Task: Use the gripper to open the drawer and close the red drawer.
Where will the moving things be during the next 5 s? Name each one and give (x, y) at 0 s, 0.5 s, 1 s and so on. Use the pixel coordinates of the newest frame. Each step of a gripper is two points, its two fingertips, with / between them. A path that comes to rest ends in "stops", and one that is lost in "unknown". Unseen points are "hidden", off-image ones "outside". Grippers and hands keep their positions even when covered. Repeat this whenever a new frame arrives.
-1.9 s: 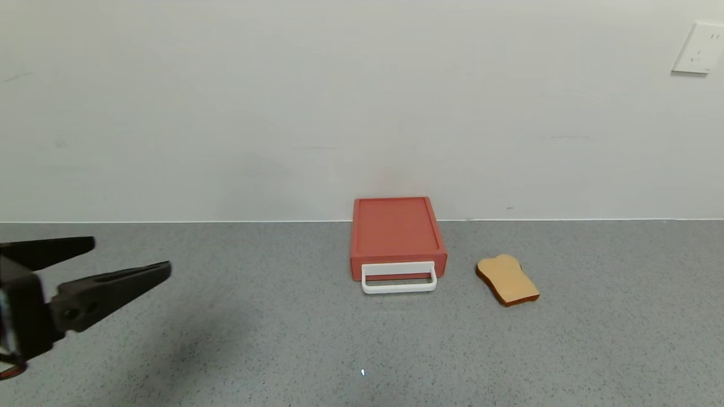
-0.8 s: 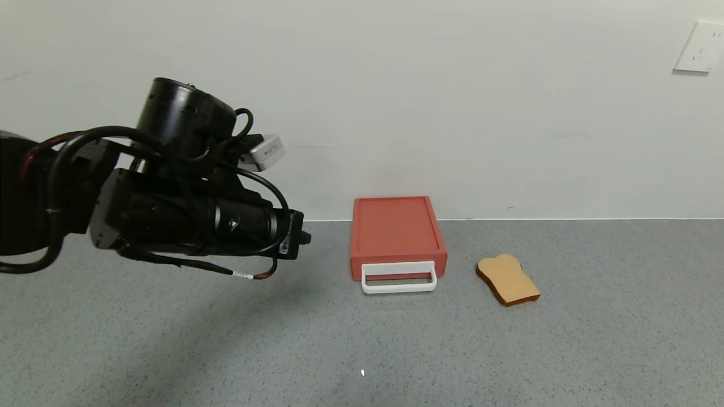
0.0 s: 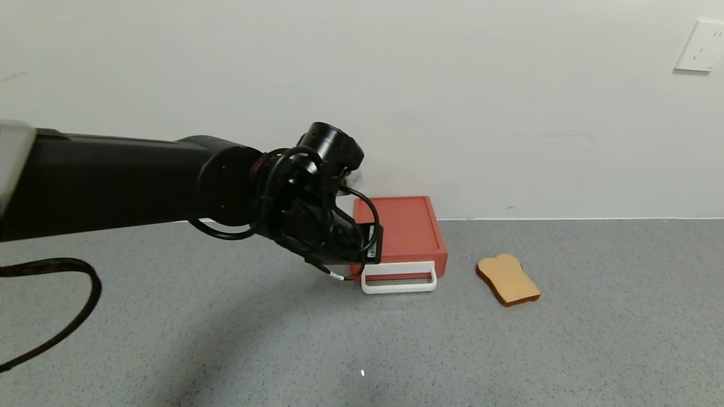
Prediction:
red drawer with white handle: (398, 244) (398, 244) (398, 244) (398, 244) (398, 244) (398, 244) (398, 244) (398, 245) (398, 248) (399, 254) (400, 263)
robot's left gripper: (372, 265)/(375, 265) (393, 273)/(396, 273) (400, 276)/(403, 276) (400, 277)/(403, 276) (399, 276)/(401, 276) (398, 278)/(401, 278) (398, 283)/(401, 283) (399, 287)/(402, 287) (400, 293)/(402, 293) (399, 303)/(402, 302) (401, 312)/(403, 312)

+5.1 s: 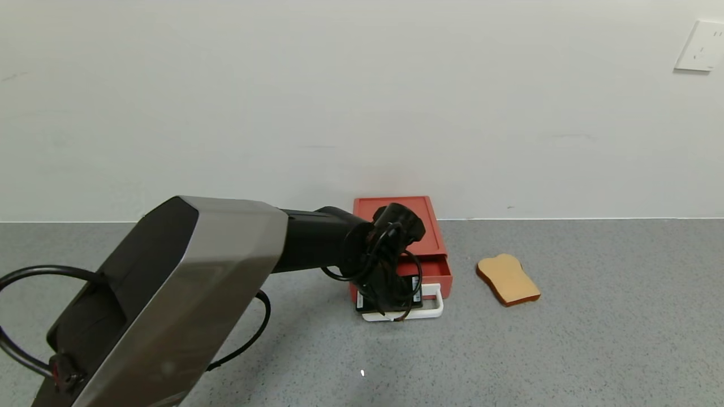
red drawer with white handle: (400, 266) (402, 276) (402, 284) (403, 292) (404, 297) (404, 302) (405, 306) stops
robot's left gripper: (401, 316)/(404, 316) (402, 327)/(405, 327) (401, 337)/(404, 337) (401, 347)/(404, 346) (402, 354)/(405, 353) (404, 357)/(407, 357) (405, 362)/(408, 361) (405, 365)/(408, 364) (405, 354)/(409, 354) (403, 332)/(407, 332) (368, 302)/(371, 301)

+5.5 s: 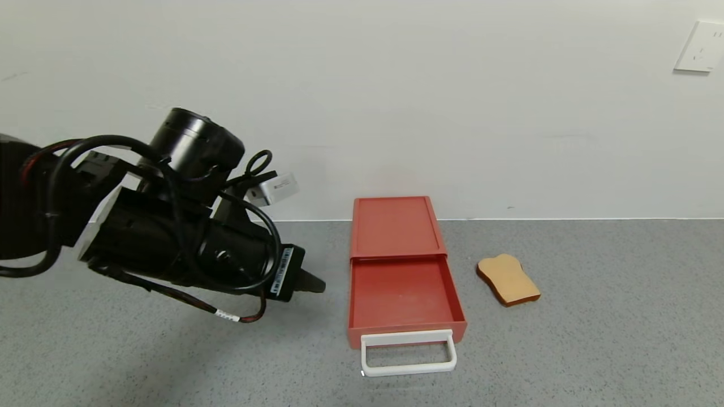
robot's left gripper: (320, 292)/(323, 293) (306, 294)/(308, 295) (303, 297)/(305, 298) (305, 299)/(308, 300) (335, 297)/(338, 298) (363, 309)/(367, 309) (387, 343)/(391, 344) (405, 371)/(409, 372) (407, 398)/(411, 398) (406, 403)/(410, 404) (404, 389)/(407, 389)

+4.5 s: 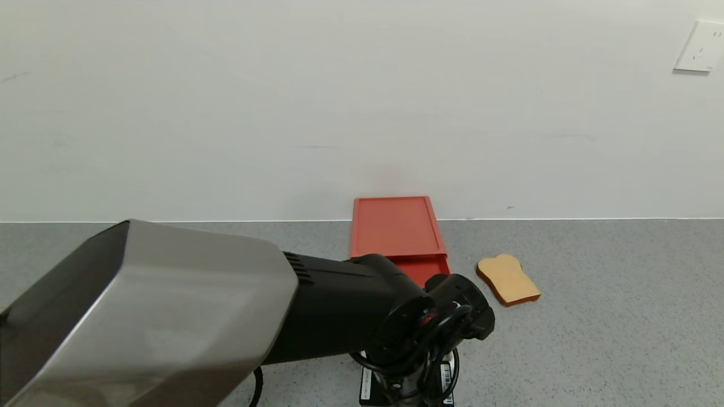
red drawer with white handle: (406, 310) (406, 310) (405, 304) (405, 297) (404, 289) (402, 277) (401, 267) (400, 258) (399, 250) (398, 246) (398, 244)
robot's left gripper: (406, 403)/(410, 403) (404, 388)/(407, 388) (400, 372)/(403, 372) (399, 360)/(402, 360) (399, 350)/(402, 350) (398, 339)/(401, 339) (399, 324)/(402, 324) (400, 312)/(403, 312) (397, 303)/(400, 303) (396, 298)/(398, 298) (395, 293)/(397, 293)

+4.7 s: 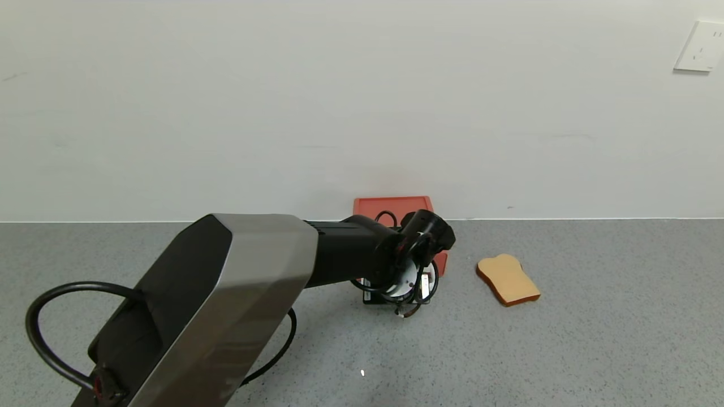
robot's left gripper: (394, 296)/(397, 296) (394, 294)/(397, 294) (387, 311)/(390, 311) (367, 299)/(370, 300) (313, 263)/(317, 264) (220, 267)/(225, 268) (68, 317)/(71, 319) outside outside outside outside

